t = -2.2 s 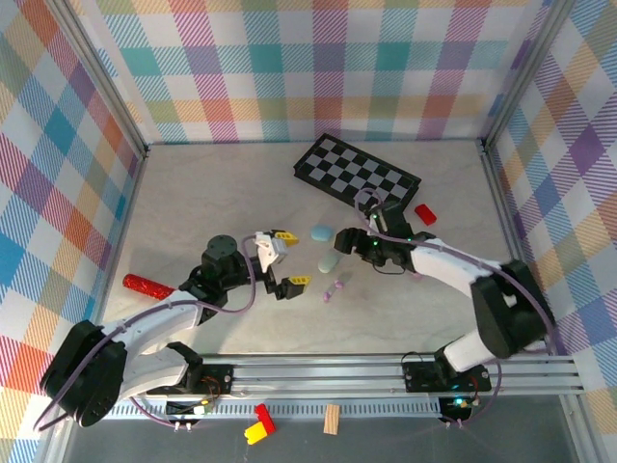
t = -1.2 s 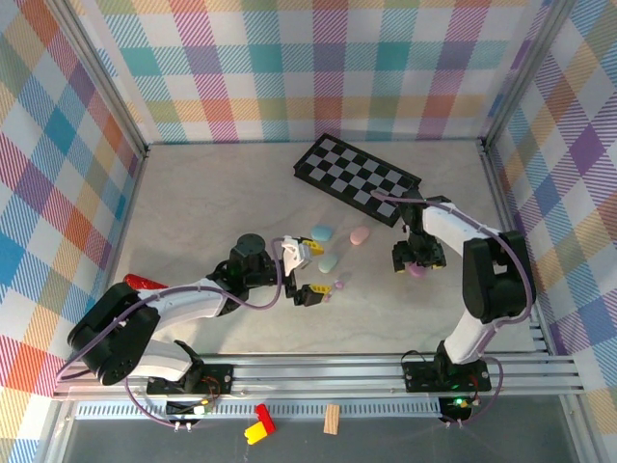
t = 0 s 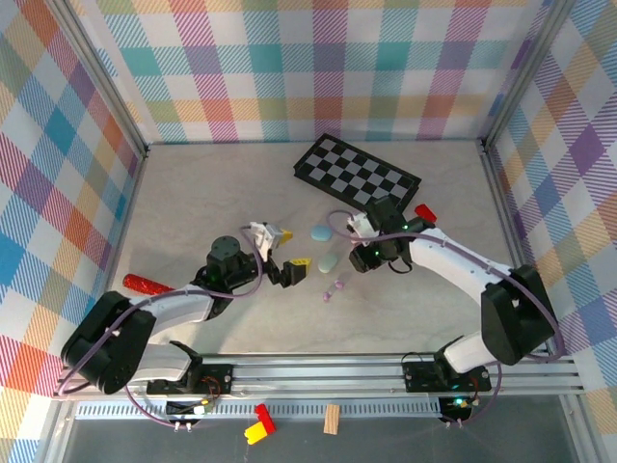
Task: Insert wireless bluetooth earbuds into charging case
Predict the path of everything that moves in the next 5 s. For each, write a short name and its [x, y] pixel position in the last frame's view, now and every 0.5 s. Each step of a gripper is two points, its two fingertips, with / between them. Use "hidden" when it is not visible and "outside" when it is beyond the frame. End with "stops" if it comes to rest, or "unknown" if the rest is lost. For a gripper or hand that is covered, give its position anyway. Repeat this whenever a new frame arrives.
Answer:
purple earbud charging case: [359, 255] [332, 258] [321, 259] [318, 258] [318, 252] [321, 231] [325, 209] [326, 202] [326, 202] [327, 203] [329, 207]
robot's left gripper: [292, 233]/[310, 258] [267, 231]/[293, 233] [290, 258]/[310, 254] [310, 262]/[321, 259] [317, 259]/[320, 258] [319, 231]/[322, 229] [323, 208]/[323, 205] [322, 202]/[322, 200] [323, 203]/[323, 201] [316, 199]/[322, 206] [317, 203]/[330, 236]
robot's right gripper: [359, 257]/[370, 249] [334, 263]/[342, 251] [323, 265]/[330, 252] [318, 265]/[324, 252] [314, 265]/[326, 242] [343, 218]/[362, 208] [340, 200]/[342, 205] [340, 191]/[340, 198] [334, 192]/[333, 195] [339, 193]/[338, 196] [339, 197]/[338, 201]

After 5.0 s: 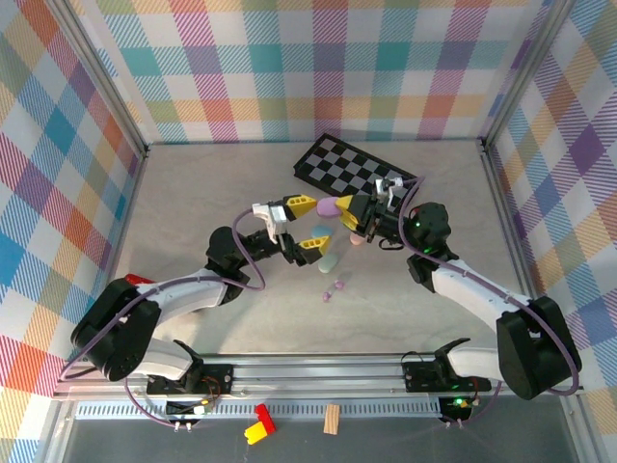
purple earbud charging case: [329, 207] [329, 212] [328, 214] [328, 214] [329, 215] [326, 223] [321, 236] [319, 242] stops
robot's left gripper: [317, 203]/[330, 236] [327, 208]/[335, 231] [331, 208]/[337, 225] [332, 208]/[338, 226] [333, 210]/[337, 224] [330, 216]/[333, 228] [325, 233]/[325, 247] [325, 240]/[323, 253] stops
robot's right gripper: [340, 197]/[338, 201] [340, 202]/[339, 206] [339, 203]/[338, 207] [338, 203]/[337, 208] [338, 204]/[337, 208] [342, 200]/[346, 210] [331, 246]/[346, 219] [328, 248]/[345, 217] [330, 232]/[351, 206] [329, 225]/[341, 211] [325, 232]/[339, 212]

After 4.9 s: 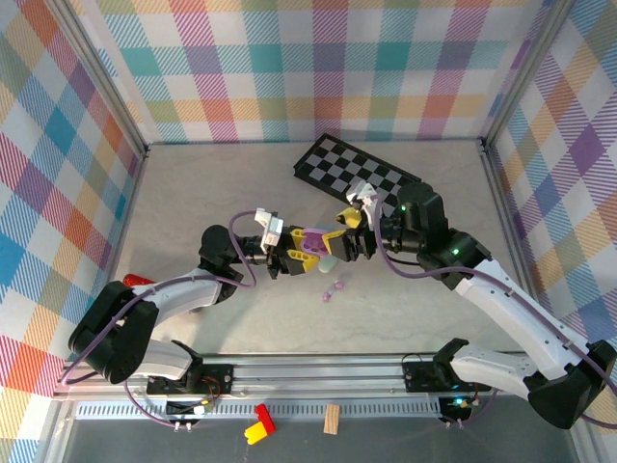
purple earbud charging case: [315, 243] [316, 242] [317, 239] [318, 238] [316, 233] [310, 222] [296, 211] [288, 208] [286, 207] stops
robot's left gripper: [321, 243]/[320, 256] [321, 244]/[320, 257] [322, 238]/[320, 257] [324, 239]/[323, 254] [324, 239]/[323, 251] [315, 225]/[316, 237] [299, 212]/[303, 223] [291, 210]/[295, 220] stops
robot's right gripper: [326, 231]/[340, 212] [321, 229]/[326, 219] [324, 225]/[324, 224] [325, 223]/[325, 222] [326, 222]/[326, 221] [333, 235]/[349, 211] [348, 256]/[365, 254] [338, 279]/[354, 285] [330, 276]/[344, 284] [328, 273]/[342, 280] [327, 261]/[340, 267]

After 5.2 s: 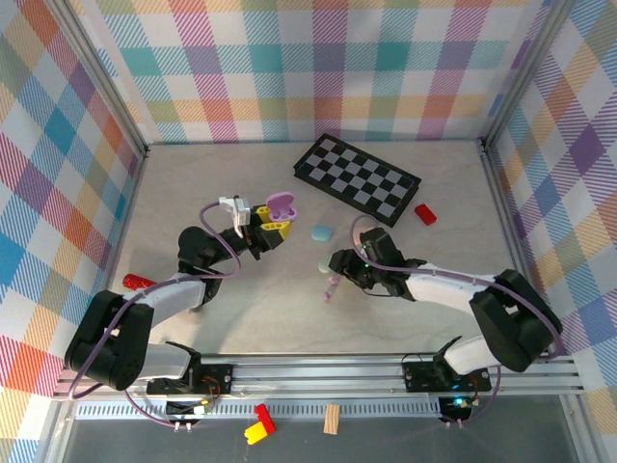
purple earbud: [335, 281] [331, 281] [328, 281] [325, 281] [315, 287] hidden hidden [315, 287] stops
robot's right gripper: [332, 260]/[345, 267] [327, 274]/[339, 281] [324, 263]/[334, 270] [322, 264]/[332, 269] [324, 270]/[334, 272] [315, 281]/[327, 280] [320, 294]/[331, 293] [320, 290]/[331, 289] [314, 292]/[324, 290] [317, 296]/[327, 293] [319, 299]/[327, 297]

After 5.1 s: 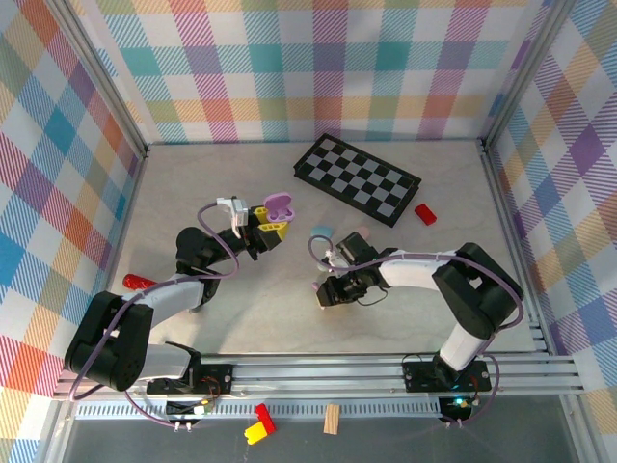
purple earbud charging case: [279, 207] [277, 207] [276, 211] [292, 220] [312, 230] [321, 233] [327, 235] stops
purple earbud: [325, 303] hidden hidden hidden hidden hidden hidden hidden hidden hidden [333, 253]
robot's left gripper: [283, 210]/[287, 220] [283, 210]/[287, 220] [276, 211]/[283, 220] [295, 222]/[302, 231] [315, 229]/[322, 239] [326, 231]/[333, 241] [327, 233]/[334, 243] [329, 233]/[335, 243] [329, 235]/[334, 245] [331, 235]/[336, 246] [333, 239]/[338, 249]
robot's right gripper: [320, 300]/[327, 298] [323, 297]/[325, 297] [350, 272]/[355, 272] [364, 256]/[369, 257] [347, 233]/[352, 233] [333, 224]/[338, 224] [347, 239]/[351, 238] [343, 243]/[347, 243] [343, 239]/[347, 239] [344, 230]/[347, 229] [337, 220]/[340, 220]

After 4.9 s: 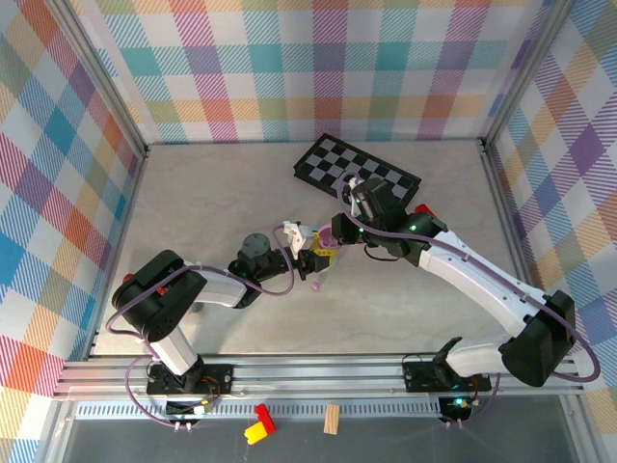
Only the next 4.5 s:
purple earbud charging case: [329, 236] [327, 232] [322, 227] [315, 223] [308, 218] [296, 210] [289, 207] stops
purple earbud: [334, 241] [328, 329] [322, 355] [322, 355] [322, 355] [322, 355] [322, 355] [322, 355] [319, 348] [333, 312]
robot's left gripper: [333, 239]/[338, 250] [329, 234]/[335, 244] [325, 231]/[331, 240] [328, 236]/[333, 245] [327, 236]/[331, 245] [297, 211]/[304, 218] [293, 210]/[299, 217] stops
robot's right gripper: [338, 220]/[341, 219] [335, 219]/[341, 219] [326, 234]/[340, 231] [321, 235]/[329, 233] [319, 225]/[331, 221] [324, 299]/[337, 296] [317, 343]/[326, 341] [317, 348]/[324, 347] [317, 342]/[320, 341] [333, 303]/[336, 302]

